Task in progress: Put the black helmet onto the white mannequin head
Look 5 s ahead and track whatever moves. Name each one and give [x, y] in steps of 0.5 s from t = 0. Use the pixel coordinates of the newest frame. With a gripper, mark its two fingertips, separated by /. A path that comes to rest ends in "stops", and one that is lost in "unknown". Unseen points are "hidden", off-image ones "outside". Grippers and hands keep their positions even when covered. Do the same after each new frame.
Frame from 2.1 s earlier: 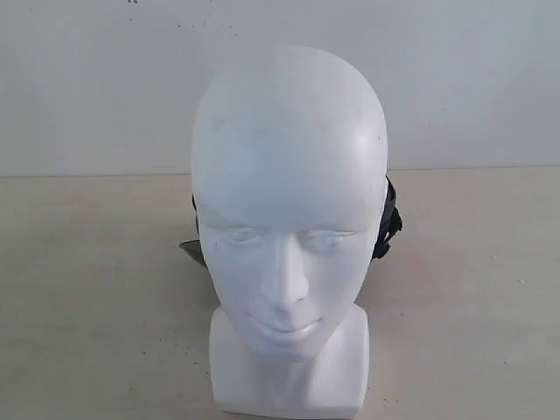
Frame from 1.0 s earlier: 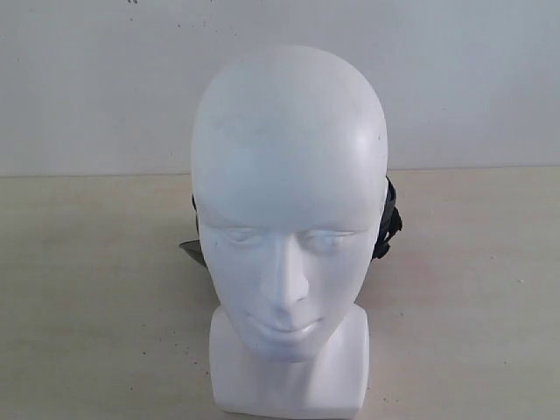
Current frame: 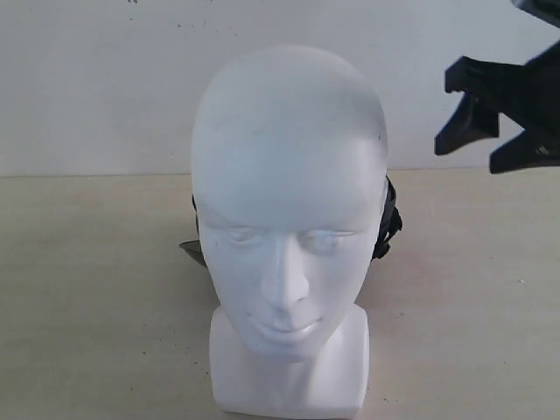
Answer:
black helmet with tinted visor: [294, 219] [294, 219] [294, 219] [297, 219] [305, 219] [413, 215] [470, 246] [539, 298] [543, 312] [528, 303] [531, 308]
black robot gripper: [437, 153]/[493, 171] [409, 162]/[455, 179] [381, 170]/[418, 187] [372, 186]/[396, 200] [387, 199]/[406, 208] [466, 169]/[486, 179] [518, 176]/[536, 182] [531, 211]/[556, 217] [507, 219]/[534, 228] [486, 174]/[499, 201] [478, 172]/[519, 164]

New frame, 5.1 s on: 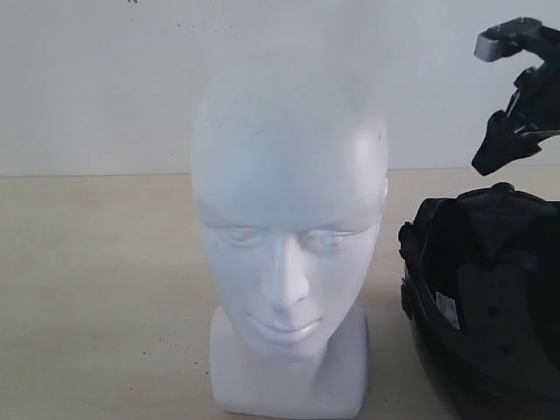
black helmet with tinted visor: [531, 309] [534, 309] [534, 309] [534, 309] [534, 309] [534, 309] [533, 308] [535, 305] [541, 302] [547, 299] [549, 297]
black robot gripper: [477, 171]/[523, 157] [486, 89]/[540, 88] [454, 215]/[516, 225] [451, 297]/[509, 314] [452, 319]/[500, 338] [454, 330]/[491, 350] [455, 337]/[479, 358] [457, 335]/[467, 357] [462, 330]/[466, 352] [466, 326]/[464, 347] [467, 324]/[461, 346]

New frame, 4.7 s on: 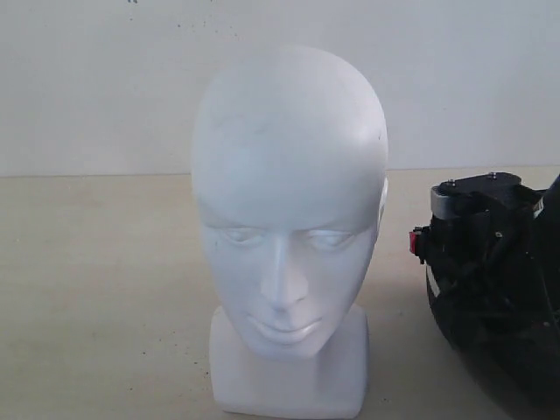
black helmet with tinted visor: [549, 297] [549, 297] [548, 296] [547, 296] [553, 294] [558, 295] [558, 295] [558, 282] [558, 269] [558, 228] [558, 184]
black robot gripper: [468, 324]/[464, 346] [467, 324]/[460, 346] [465, 325]/[456, 346] [464, 325]/[452, 346] [472, 324]/[461, 344] [481, 329]/[473, 349] [481, 341]/[472, 363] [479, 287]/[464, 307] [477, 234]/[457, 252] [521, 157]/[494, 179] outside

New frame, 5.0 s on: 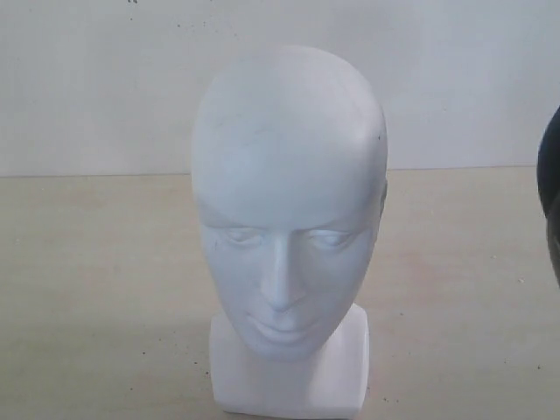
black helmet with tinted visor: [558, 184] [558, 131] [526, 44] hidden hidden hidden hidden hidden [92, 0] [123, 0] [166, 0]

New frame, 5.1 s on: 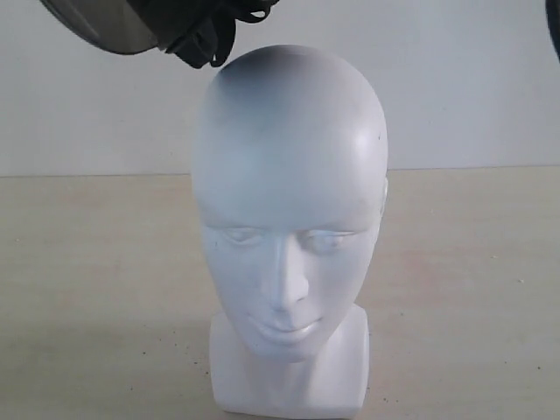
black helmet with tinted visor: [175, 0] [179, 0] [182, 0] [181, 0] [173, 0] [174, 0] [184, 4] [208, 22] [213, 26] [220, 24] [223, 22]

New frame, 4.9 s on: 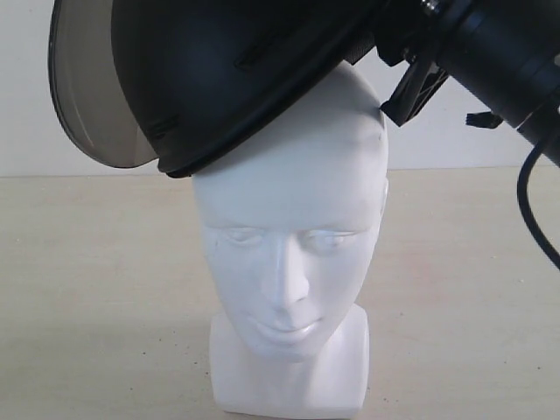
black helmet with tinted visor: [223, 22] [223, 22] [226, 31] [226, 37] [227, 43] [229, 43] [227, 46] [224, 79] [224, 111] [230, 117] [237, 120]
black robot gripper: [356, 0]/[350, 0] [357, 0]/[350, 0] [359, 13]/[352, 0] [359, 25]/[352, 0] [360, 37]/[352, 0] [362, 41]/[353, 0] [361, 44]/[352, 0] [354, 72]/[347, 10] [351, 100]/[345, 21] [360, 112]/[355, 30] [371, 123]/[368, 39]

